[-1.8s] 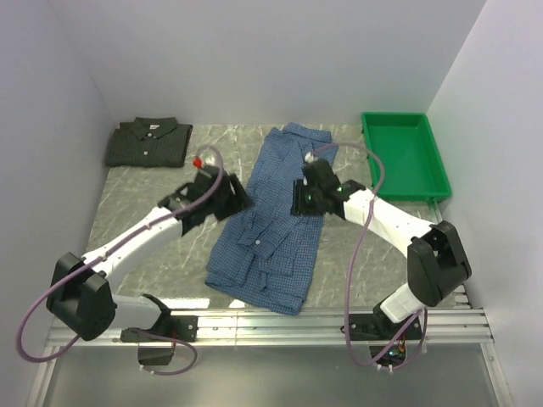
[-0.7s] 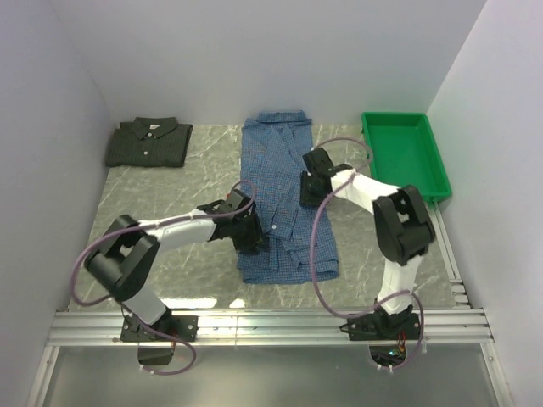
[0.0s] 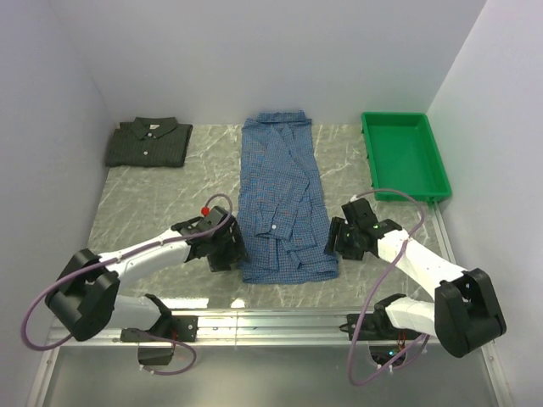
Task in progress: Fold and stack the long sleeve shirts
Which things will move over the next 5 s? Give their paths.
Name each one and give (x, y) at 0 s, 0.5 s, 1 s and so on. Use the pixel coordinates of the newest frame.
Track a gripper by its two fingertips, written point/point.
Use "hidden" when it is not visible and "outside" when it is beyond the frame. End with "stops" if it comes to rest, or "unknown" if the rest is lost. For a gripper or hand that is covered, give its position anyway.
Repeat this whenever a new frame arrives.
blue checked long sleeve shirt: (283, 202) (283, 202) (279, 198) (274, 193) (272, 186) (271, 177) stops
robot's left gripper: (231, 268)/(250, 260) (246, 266)/(249, 265) (243, 283)/(243, 283) (244, 255)/(244, 255) (239, 204)/(239, 204) (241, 185)/(242, 185) (222, 177)/(235, 160) (231, 202)/(246, 191) (231, 220)/(246, 211) (229, 224)/(244, 215) (234, 223)/(242, 218)
robot's right gripper: (325, 251)/(342, 256) (326, 259)/(332, 261) (324, 270)/(324, 270) (317, 252)/(317, 252) (311, 192)/(311, 192) (303, 181)/(303, 181) (305, 166)/(314, 170) (293, 173)/(302, 174) (281, 175)/(288, 177) (302, 163)/(310, 166) (303, 202)/(311, 206)

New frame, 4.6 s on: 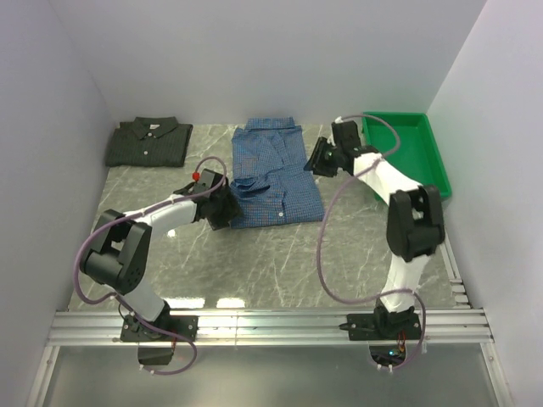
blue checked long sleeve shirt: (274, 176) (274, 176) (267, 200) (264, 213) stops
robot's left gripper: (229, 224)/(244, 216) (236, 222)/(240, 219) (234, 249)/(234, 248) (226, 237)/(237, 232) (246, 238)/(251, 236) (244, 209)/(248, 207) (226, 202)/(241, 197) (175, 201)/(202, 190) (170, 216)/(197, 206) (169, 216)/(196, 206) (176, 218)/(199, 209)
robot's right gripper: (304, 169)/(312, 172) (303, 207)/(310, 211) (308, 233)/(316, 237) (306, 237)/(315, 239) (306, 232)/(316, 233) (305, 238)/(314, 239) (289, 226)/(298, 227) (272, 237)/(281, 237) (271, 232)/(271, 232) (265, 209)/(265, 209) (269, 216)/(269, 216)

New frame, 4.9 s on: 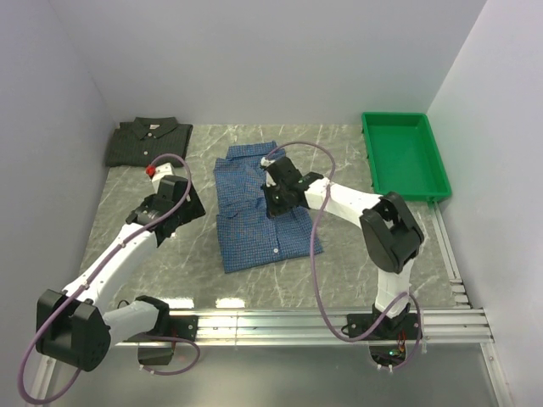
robot's left gripper: (174, 218)/(198, 208) (198, 221)/(217, 212) (255, 208)/(259, 206) (256, 208)/(258, 206) (242, 191)/(246, 188) (232, 211)/(233, 210) (233, 207)/(243, 201) (255, 252)/(257, 251) (255, 257)/(256, 256) (245, 248)/(248, 246) (233, 257)/(239, 255)
robot's right gripper: (269, 215)/(269, 215) (268, 201)/(277, 199) (275, 200)/(281, 201) (289, 200)/(295, 203) (259, 196)/(264, 198) (258, 217)/(263, 219) (276, 214)/(281, 216) (276, 244)/(278, 244) (284, 250)/(284, 250) (298, 241)/(298, 241) (306, 246)/(306, 246)

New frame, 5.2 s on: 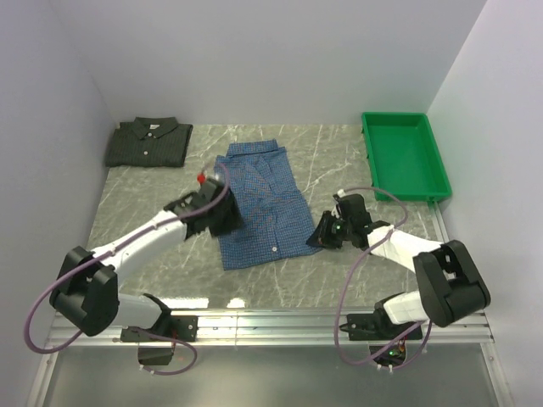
blue checked long sleeve shirt: (262, 208) (262, 208) (262, 207) (252, 225) (246, 237) (243, 238) (238, 229) (236, 224) (235, 223) (232, 222) (231, 222)
robot's left gripper: (230, 231)/(245, 226) (222, 176)/(238, 172) (217, 190)/(226, 187) (199, 239)/(208, 233) (198, 251)/(213, 238) (221, 224)/(236, 216) (218, 228)/(229, 220) (221, 220)/(237, 210) (256, 256)/(266, 253) (242, 265)/(252, 261) (267, 232)/(290, 233)
robot's right gripper: (306, 242)/(309, 243) (297, 245)/(306, 247) (297, 241)/(304, 242) (294, 208)/(301, 208) (284, 193)/(291, 193) (297, 234)/(306, 236) (287, 220)/(296, 222) (288, 207)/(296, 209) (287, 244)/(293, 246) (291, 252)/(297, 254) (310, 224)/(330, 229)

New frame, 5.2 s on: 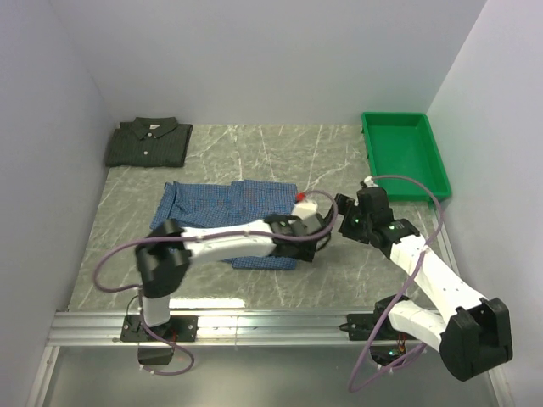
blue checked long sleeve shirt: (231, 222) (231, 222) (232, 223) (238, 227) (244, 229) (257, 227) (270, 222) (272, 217) (263, 220) (254, 224) (253, 226)
robot's left gripper: (285, 247)/(306, 252) (284, 258)/(295, 263) (289, 260)/(289, 260) (297, 252)/(297, 252) (303, 255)/(305, 256) (257, 224)/(281, 222) (197, 231)/(216, 223) (218, 234)/(227, 230) (223, 245)/(223, 245) stops
robot's right gripper: (322, 224)/(346, 233) (332, 230)/(356, 241) (310, 235)/(328, 247) (288, 229)/(302, 242) (285, 231)/(291, 237) (298, 227)/(298, 227) (317, 206)/(319, 206) (312, 201)/(313, 200) (284, 206)/(285, 205) (259, 225)/(261, 223) (242, 228)/(254, 222)

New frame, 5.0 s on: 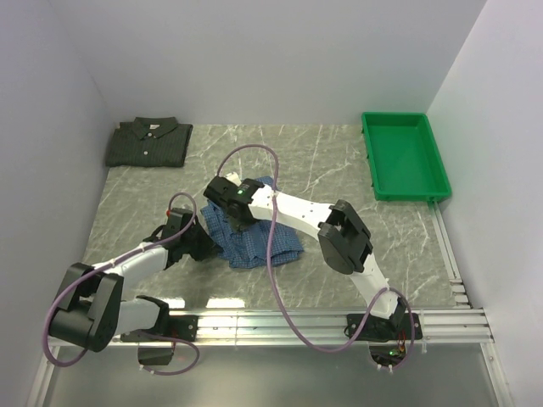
robot's left gripper: (221, 249)/(221, 249) (221, 250)/(221, 250) (222, 250)/(222, 250) (222, 250)/(222, 250) (222, 250)/(222, 250) (221, 251)/(221, 251) (221, 252)/(221, 252) (219, 253)/(219, 252) (203, 245)/(218, 231) (242, 237)/(246, 234) (233, 255)/(236, 252)
robot's right gripper: (242, 228)/(254, 222) (233, 224)/(239, 222) (230, 229)/(243, 224) (238, 227)/(238, 227) (235, 224)/(235, 224) (234, 229)/(234, 229) (231, 223)/(231, 223) (223, 235)/(228, 232) (240, 215)/(253, 212) (271, 238)/(280, 239) (277, 256)/(284, 257)

